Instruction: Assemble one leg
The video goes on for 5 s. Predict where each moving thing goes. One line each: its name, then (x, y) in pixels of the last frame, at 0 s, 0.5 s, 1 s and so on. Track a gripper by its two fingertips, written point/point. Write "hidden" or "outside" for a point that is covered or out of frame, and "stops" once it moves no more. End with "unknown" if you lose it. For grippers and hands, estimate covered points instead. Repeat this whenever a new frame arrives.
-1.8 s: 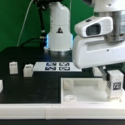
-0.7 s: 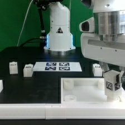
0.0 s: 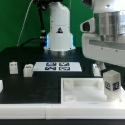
gripper: (107, 77)/(124, 83) (102, 79)/outside (100, 82)/outside (104, 82)/(123, 79) (108, 81)/(119, 80) (108, 80)/(119, 82) (111, 80)/(119, 83) (108, 78)/(124, 85) (104, 78)/outside (103, 81)/outside (108, 82)/(123, 80)

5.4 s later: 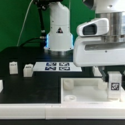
white table leg with tags: (115, 86) (114, 86) (113, 86) (115, 87) (115, 87) (115, 87) (112, 87) (111, 87) (112, 87) (113, 87) (113, 87)
white square tabletop: (92, 93) (92, 93) (92, 93) (92, 93) (92, 93) (92, 93) (89, 92) (89, 93) (91, 93) stops
gripper: (109, 81)/(121, 81) (107, 81)/(118, 82) (108, 80)/(116, 83) (103, 79)/(124, 84) (102, 81)/outside (102, 83)/outside (106, 84)/(121, 81) (107, 84)/(118, 83) (106, 83)/(117, 84) (106, 82)/(115, 85) (103, 81)/(124, 85)

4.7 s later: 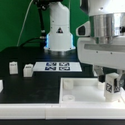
gripper: (105, 82)/(116, 85) (102, 81)/outside (99, 84)/(124, 82) (104, 84)/(122, 81) (108, 84)/(118, 82) (107, 83)/(119, 83) (108, 82)/(117, 84) (104, 81)/(123, 86) (102, 83)/outside (102, 83)/outside (106, 83)/(121, 81)

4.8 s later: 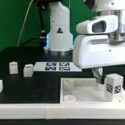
white table leg with tags: (114, 88) (114, 88) (114, 88) (114, 88) (115, 88) (115, 88) (114, 88) (112, 88) (110, 87) (108, 87) (104, 87)
white square tabletop: (91, 93) (92, 93) (92, 93) (92, 93) (92, 93) (92, 93) (91, 92) (89, 92) (87, 91) (85, 91) (83, 90)
gripper: (102, 83)/(124, 80) (108, 82)/(119, 81) (108, 81)/(120, 82) (108, 80)/(117, 83) (105, 79)/(123, 85) (103, 80)/outside (102, 83)/outside (104, 83)/(124, 82) (109, 82)/(121, 83) (101, 80)/(111, 83) (92, 77)/(107, 83)

